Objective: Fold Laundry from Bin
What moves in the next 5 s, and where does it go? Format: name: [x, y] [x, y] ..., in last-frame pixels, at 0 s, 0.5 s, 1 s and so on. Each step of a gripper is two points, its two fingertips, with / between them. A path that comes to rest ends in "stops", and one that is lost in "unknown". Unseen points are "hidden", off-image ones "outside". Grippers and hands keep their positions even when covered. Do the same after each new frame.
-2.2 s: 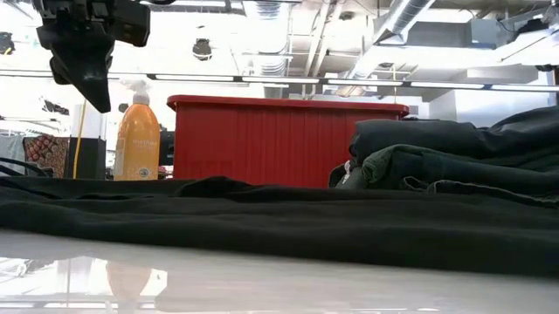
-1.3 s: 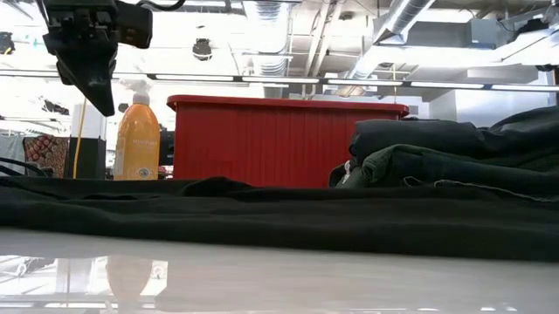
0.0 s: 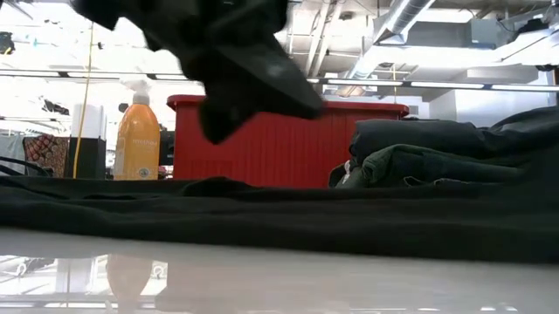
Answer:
black pants: [293, 218] [289, 215] [293, 219] [302, 228] [319, 221] [341, 205] [329, 215] [318, 222] [316, 222] [313, 222] [300, 221]
left gripper: [320, 112]/[311, 116] [467, 147]/[457, 150] [533, 139]/[522, 142] [544, 102]/[532, 106] outside outside outside outside outside [229, 68]/[222, 68] [167, 141]/[159, 140]

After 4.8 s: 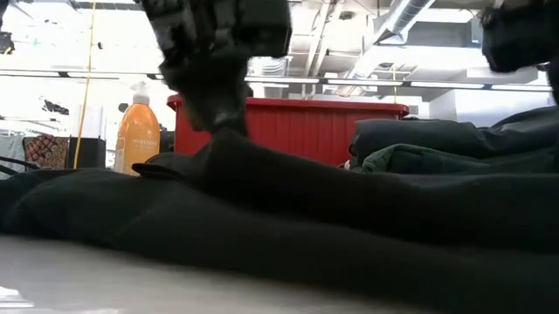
black pants: [310, 222] [284, 218] [281, 218] [279, 222] [279, 233] [280, 240] [282, 240] [283, 240] [288, 240] [295, 241] [301, 242]
left gripper: [239, 148]/[231, 148] [59, 130]/[52, 128] [114, 90]/[107, 89] [119, 89]/[113, 88] [51, 145]/[44, 145] [18, 182]/[11, 182] [38, 191]/[30, 190] [57, 199]/[48, 197] [77, 198]/[68, 197] [97, 191]/[89, 190] [118, 183]/[110, 183]
right gripper: outside [535, 188]/[543, 188] [504, 120]/[512, 123] [486, 80]/[493, 85] outside outside outside [491, 173]/[498, 177] [483, 175]/[490, 179] [469, 179]/[476, 183] [456, 183]/[463, 187]

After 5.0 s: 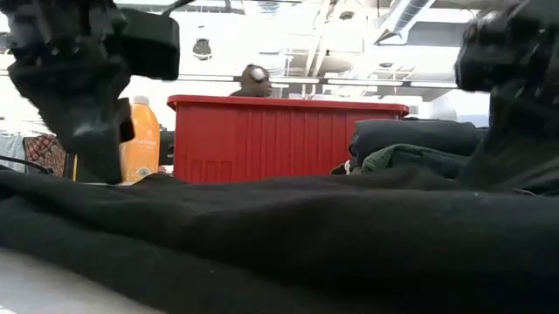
black pants: [301, 242] [299, 242] [297, 242] [302, 242] [306, 242] [306, 242] [308, 242] [325, 225] [322, 221] [313, 227] [317, 217]
left gripper: [118, 183]/[110, 183] [124, 176]/[117, 175] [140, 152]/[133, 152] [16, 202]/[7, 200] [25, 189]/[18, 188] [108, 141]/[101, 142] [145, 130]/[138, 132] [149, 165]/[141, 166] [209, 151]/[201, 153] [276, 113]/[269, 118] [260, 128]/[253, 133]
right gripper: [456, 183]/[463, 187] [452, 133]/[458, 138] [426, 126]/[431, 132] [483, 182]/[491, 186] [472, 115]/[479, 120] outside outside [431, 168]/[459, 166] outside outside outside

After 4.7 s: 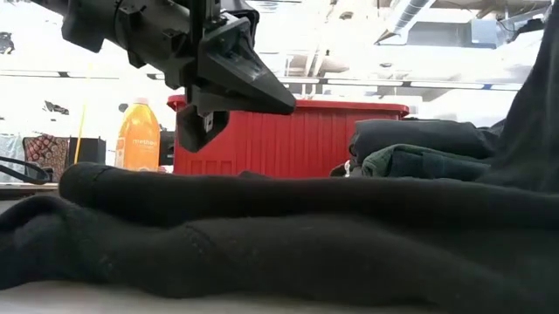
black pants: [314, 227] [319, 210] [324, 193] [316, 182] [290, 176] [277, 167] [241, 172] [166, 179] [173, 179] [196, 184] [218, 192]
left gripper: [293, 106]/[287, 113] [237, 143]/[230, 146] [181, 179]/[172, 180] [147, 201]/[138, 201] [147, 201]/[138, 201] [147, 201]/[138, 201] [145, 195]/[136, 195] [114, 174]/[101, 174] [50, 181]/[35, 181] outside outside
right gripper: outside outside outside outside outside outside outside [346, 38]/[342, 22] [342, 79]/[335, 56] [328, 75]/[317, 65] [319, 63]/[310, 54]

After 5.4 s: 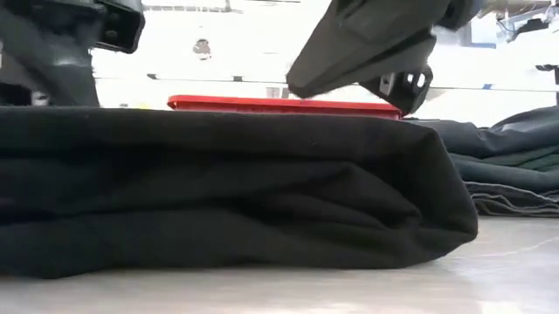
black pants: [218, 192] [218, 192] [218, 192] [214, 174] [112, 178] [83, 188] [74, 196] [74, 197] [61, 201] [74, 197] [74, 197]
left gripper: [94, 140]/[57, 140] [124, 155]/[87, 153] [144, 153]/[131, 155] [118, 100]/[109, 103] [74, 118]/[66, 119] [36, 144]/[28, 144] [21, 155]/[14, 155] [91, 100]/[83, 100] [51, 183]/[42, 183] [22, 190]/[13, 190] [19, 188]/[10, 188]
right gripper: [300, 96]/[288, 84] [306, 89]/[293, 73] [313, 95]/[300, 80] [321, 94]/[307, 78] [299, 63]/[289, 49] [202, 133]/[193, 120] [103, 197]/[94, 184] [74, 137]/[63, 125] [162, 218]/[153, 208] [201, 167]/[195, 162] outside

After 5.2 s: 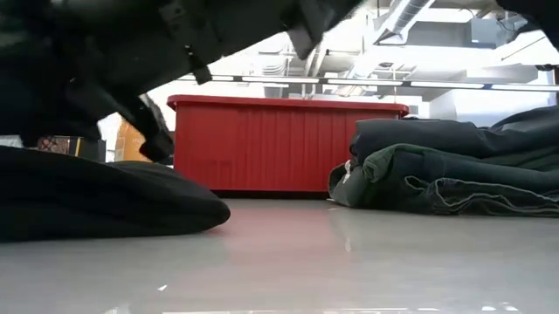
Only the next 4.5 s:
black pants: [74, 197] [102, 207] [109, 209] [109, 209] [109, 209] [125, 215] [130, 208] [238, 124] [389, 59] [482, 87]
left gripper: [17, 188]/[9, 188] outside [56, 105]/[22, 100] [61, 144]/[31, 131] [63, 186]/[38, 167] [84, 196]/[59, 179] [108, 192]/[93, 176] [231, 118]/[225, 105] [386, 58]/[382, 45] [473, 83]/[469, 70]
right gripper: outside [91, 181]/[77, 170] [258, 83]/[249, 73] [279, 127]/[253, 82] [258, 201]/[211, 123] [270, 222]/[212, 162] [260, 204]/[232, 173] [314, 113]/[309, 96] [413, 50]/[409, 32] [480, 76]/[476, 57]

